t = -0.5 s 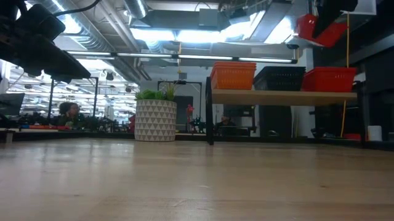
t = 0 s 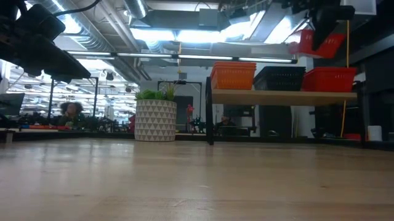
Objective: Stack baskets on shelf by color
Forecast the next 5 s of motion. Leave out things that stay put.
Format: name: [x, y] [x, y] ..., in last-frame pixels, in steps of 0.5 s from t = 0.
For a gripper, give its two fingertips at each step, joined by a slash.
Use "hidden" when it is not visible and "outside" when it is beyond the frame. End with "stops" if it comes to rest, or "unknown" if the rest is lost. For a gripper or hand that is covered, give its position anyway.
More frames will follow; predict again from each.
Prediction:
red plastic basket: [318, 44] [321, 50] [323, 56] [326, 62] [328, 67] [329, 77] stops
robot's right gripper: [316, 50]/[316, 50] [324, 59]/[324, 59] [331, 66]/[331, 66] [333, 67]/[332, 67] [334, 66]/[330, 67] [322, 45]/[319, 46] outside [295, 29]/[292, 39] [302, 43]/[297, 52] [305, 44]/[299, 52] [306, 43]/[301, 51]

